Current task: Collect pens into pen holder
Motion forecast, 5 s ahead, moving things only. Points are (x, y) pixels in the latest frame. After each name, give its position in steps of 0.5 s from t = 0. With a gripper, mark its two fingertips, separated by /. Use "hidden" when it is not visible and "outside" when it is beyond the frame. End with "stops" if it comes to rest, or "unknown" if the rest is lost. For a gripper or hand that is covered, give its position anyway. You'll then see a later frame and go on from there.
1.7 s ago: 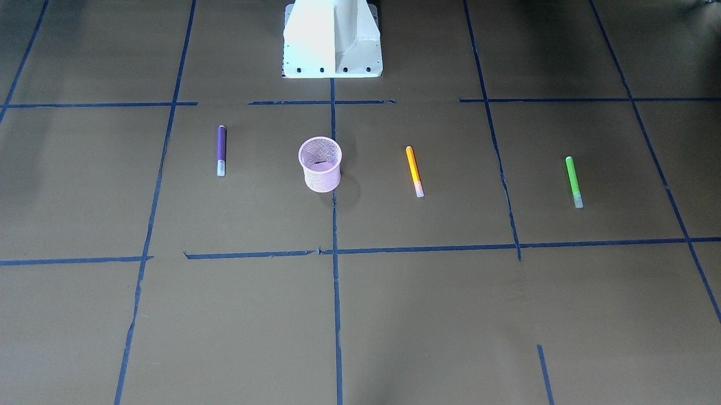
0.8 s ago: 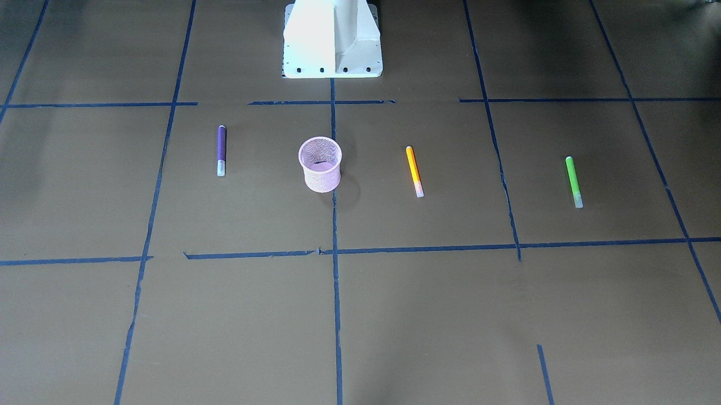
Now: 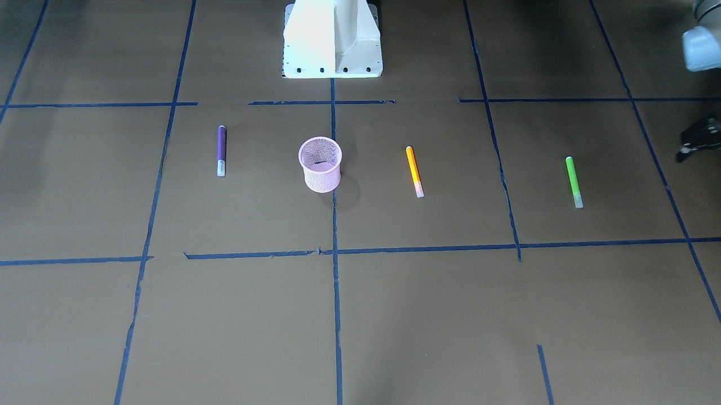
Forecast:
green pen: (575, 182) (575, 182) (575, 182) (575, 182) (575, 182) (575, 182) (576, 183) (577, 185) (565, 181) (520, 167) (464, 150)
robot's left gripper: outside/(678, 160) (646, 184)/(605, 178) (611, 196)/(574, 192) (598, 194)/(562, 189) (594, 193)/(558, 188) (592, 194)/(560, 189) (582, 196)/(576, 195) (582, 196)/(575, 195) (574, 197)/(566, 195) (540, 184)/(531, 180) (463, 164)/(454, 160)

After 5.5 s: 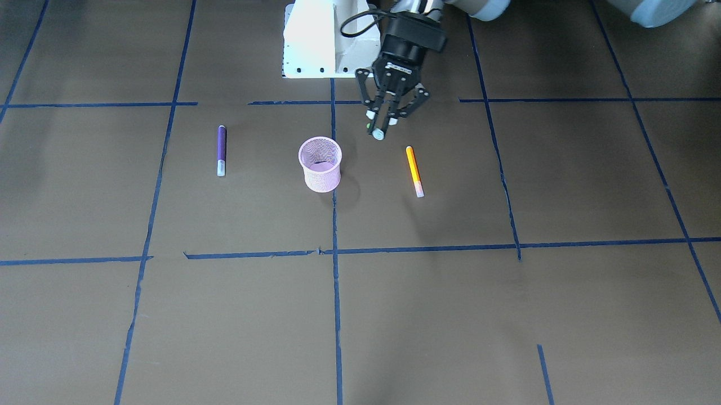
green pen: (376, 128) (340, 142) (316, 152) (319, 157) (322, 162) stops
robot's left gripper: (378, 141)/(369, 139) (336, 150)/(328, 149) (316, 157)/(308, 155) (318, 164)/(310, 163) (326, 162)/(299, 159) (336, 151)/(292, 144) (367, 146)/(322, 142) (426, 148)/(381, 140) (450, 140)/(404, 131) stops

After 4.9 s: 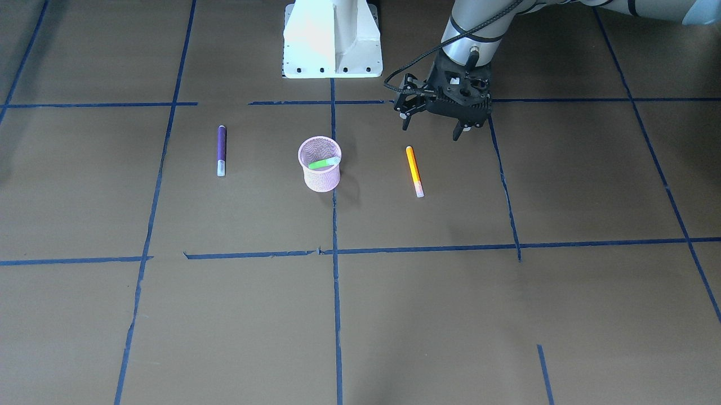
yellow pen: hidden hidden hidden hidden hidden hidden hidden (18, 191) (127, 185) (240, 178) (291, 170)
robot's left gripper: (451, 139)/(405, 130) (451, 139)/(405, 130) (451, 139)/(405, 130) (451, 139)/(405, 129) (450, 137)/(404, 128) (451, 137)/(405, 128) (474, 133)/(428, 131) (495, 136)/(449, 137) (504, 133)/(458, 135) stops
robot's right gripper: outside outside outside outside outside outside outside (23, 197)/(13, 201) (139, 209)/(129, 213) (262, 191)/(253, 196) (314, 165)/(305, 169)

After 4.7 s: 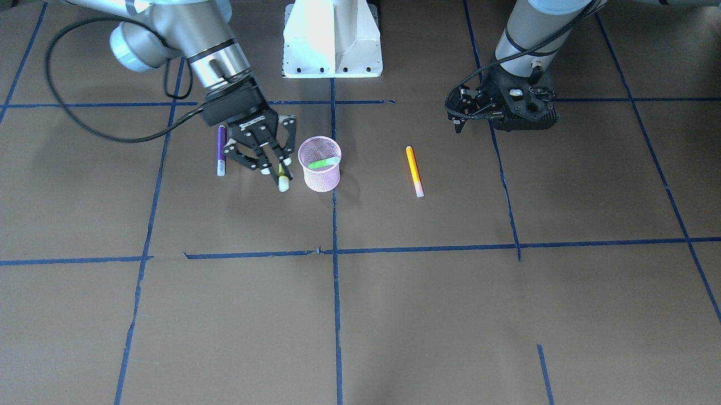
yellow pen: (282, 175) (296, 166) (310, 157) (320, 153) (321, 159) stops
robot's left gripper: (503, 130)/(457, 131) (501, 130)/(456, 131) (501, 130)/(455, 131) (500, 130)/(455, 131) (500, 129)/(455, 130) (492, 129)/(447, 130) (471, 137)/(429, 138) (451, 160)/(412, 164) (439, 174)/(407, 178) (430, 184)/(405, 187) (428, 184)/(406, 187)
robot's right gripper: (288, 181)/(279, 185) (320, 159)/(312, 162) (327, 151)/(319, 154) (327, 151)/(319, 154) (340, 144)/(305, 156) (328, 161)/(285, 175) (281, 180)/(236, 189) (214, 177)/(165, 187) (176, 171)/(126, 184) stops

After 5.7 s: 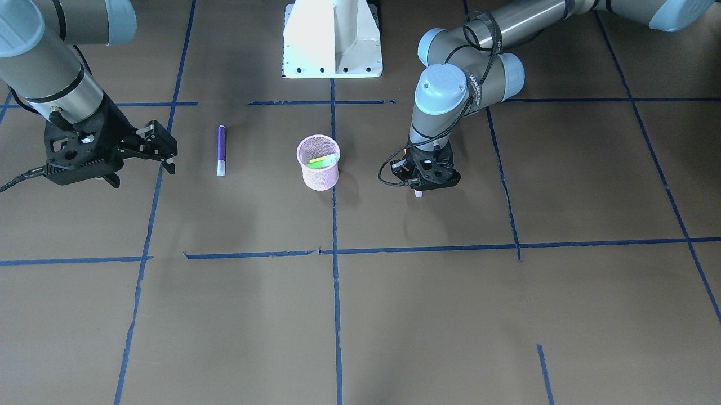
orange pen: (415, 171) (401, 169) (388, 168) (369, 166) (340, 165) (311, 165) (301, 161) (301, 156) (303, 153) (309, 153) (312, 153)
robot's left gripper: (419, 185)/(412, 186) (416, 183)/(410, 183) (397, 181)/(390, 180) (367, 176)/(359, 174) (319, 164)/(311, 161) (298, 178)/(290, 175) (306, 181)/(298, 177) (303, 175)/(296, 171) (300, 168)/(292, 163) (309, 166)/(281, 149) (316, 158)/(278, 134)

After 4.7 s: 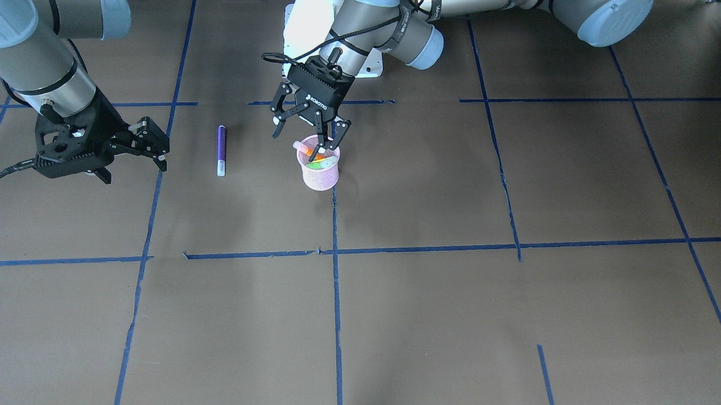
robot's left gripper: (308, 162)/(277, 142) (328, 157)/(289, 134) (383, 156)/(341, 140) (456, 148)/(410, 141) (474, 141)/(428, 136) stops
robot's right gripper: (164, 168)/(113, 180) (165, 167)/(115, 179) (168, 166)/(118, 177) (199, 163)/(153, 168) (223, 161)/(184, 164) (235, 156)/(199, 157) (239, 156)/(204, 158) (242, 152)/(211, 154) (234, 153)/(209, 155) (226, 154)/(219, 155) (228, 153)/(221, 153)

